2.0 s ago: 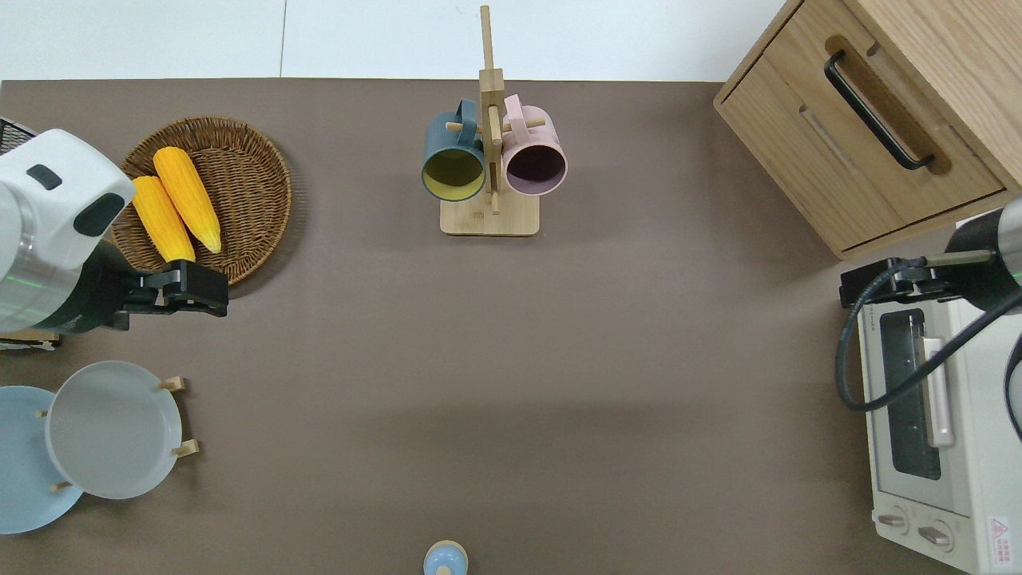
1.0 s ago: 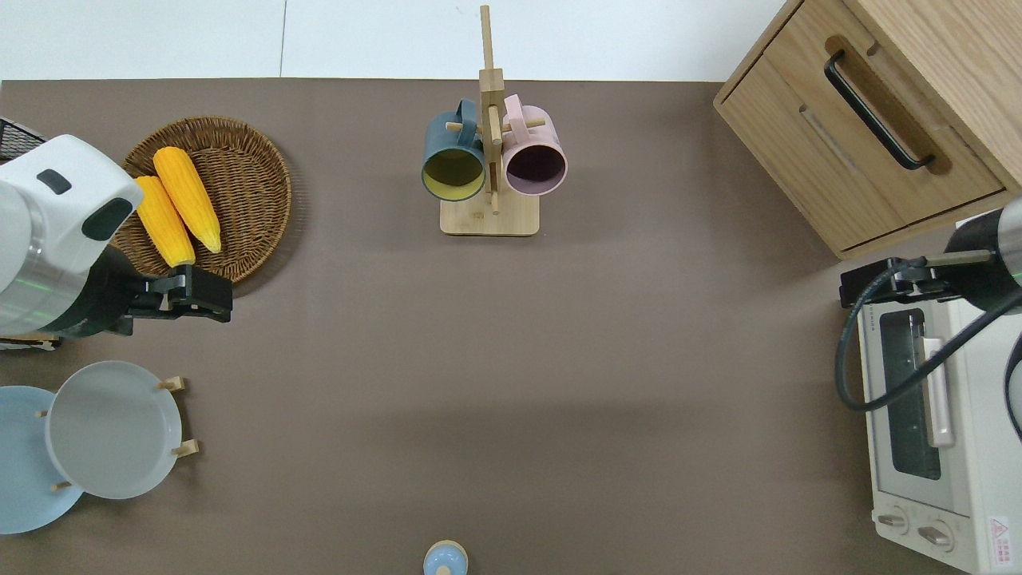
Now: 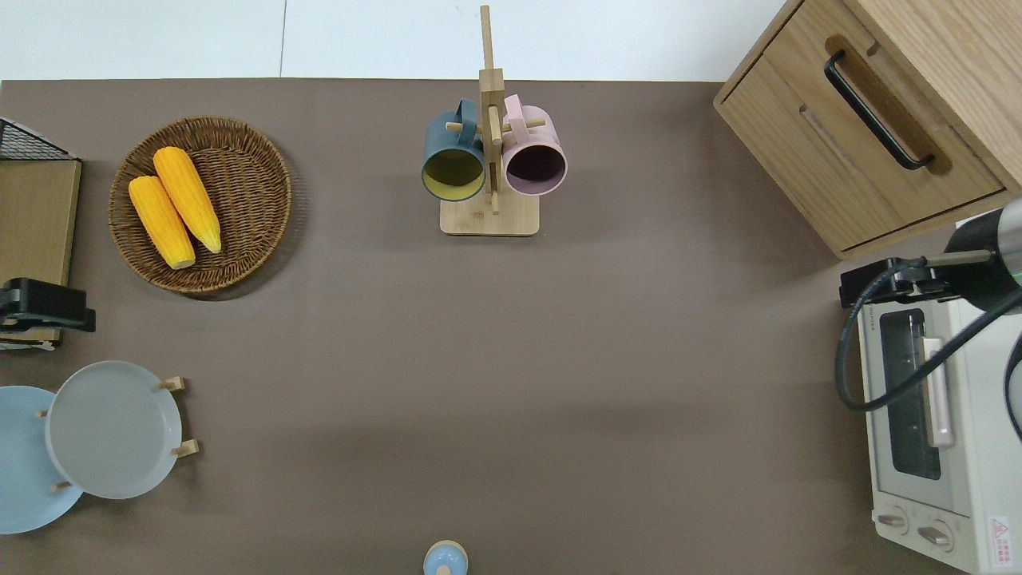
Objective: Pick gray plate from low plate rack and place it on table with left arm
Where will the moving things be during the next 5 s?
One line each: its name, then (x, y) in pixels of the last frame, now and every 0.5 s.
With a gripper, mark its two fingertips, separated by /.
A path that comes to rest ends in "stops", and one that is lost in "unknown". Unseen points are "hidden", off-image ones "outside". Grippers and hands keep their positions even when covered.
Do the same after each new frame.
gray plate: (115, 430) (115, 430) (115, 430) (115, 430) (115, 430) (115, 430) (115, 430) (119, 428) (115, 428) (97, 424) (78, 421)
left gripper: (93, 321)/(96, 318) (77, 369)/(80, 367) (90, 389)/(92, 391) (102, 405)/(99, 408) (105, 414)/(97, 415) (125, 417)/(108, 418) (128, 417)/(110, 420) (110, 422)/(105, 422) (110, 423)/(105, 423) (91, 419)/(86, 419) (69, 414)/(64, 414)

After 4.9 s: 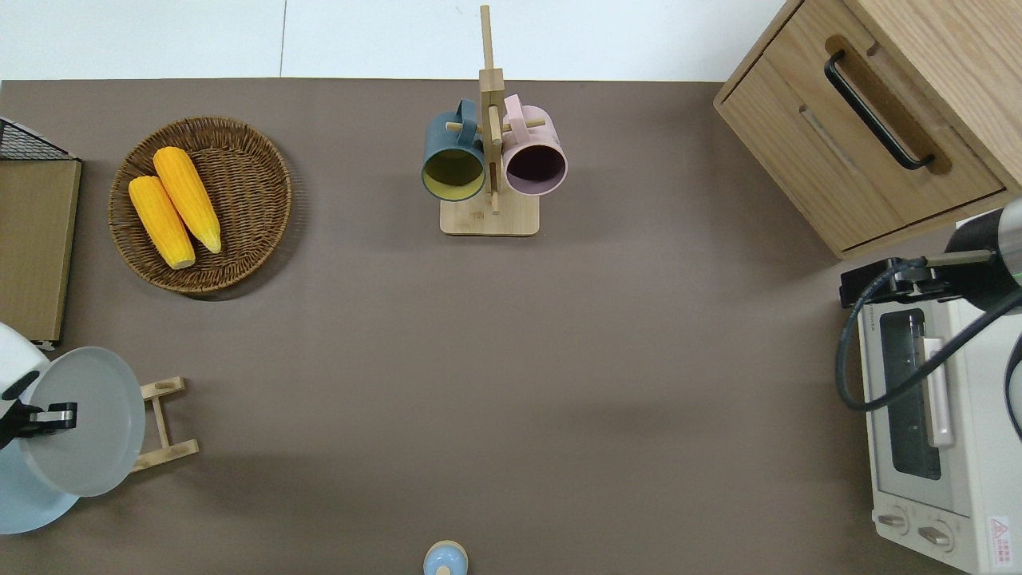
gray plate: (83, 422) (71, 420) (150, 415) (221, 417) (268, 426) (280, 431) (296, 435) (308, 436) (315, 436) stops
left gripper: (77, 415)/(72, 415) (54, 412)/(49, 412) (120, 417)/(116, 416) (186, 421)/(183, 420) (237, 426)/(234, 424) (250, 430)/(247, 429) (267, 433)/(264, 431) (280, 433)/(277, 431) (284, 433)/(281, 431) (277, 422)/(274, 422) (229, 387)/(226, 385)

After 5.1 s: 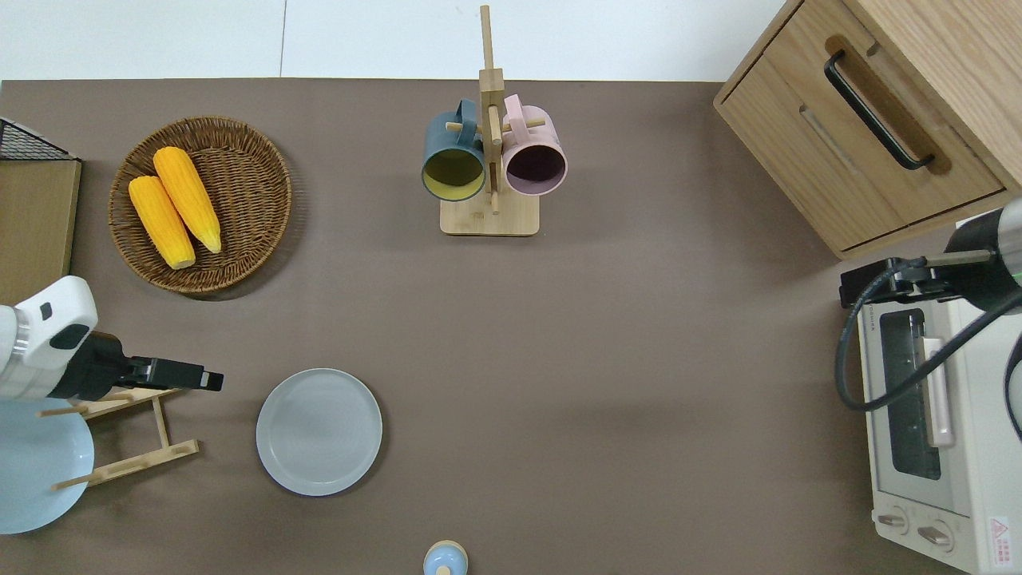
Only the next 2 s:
left gripper: (222, 382)/(219, 380) (158, 333)/(157, 330) (106, 318)/(106, 315) (121, 320)/(121, 316) (134, 321)/(134, 318)

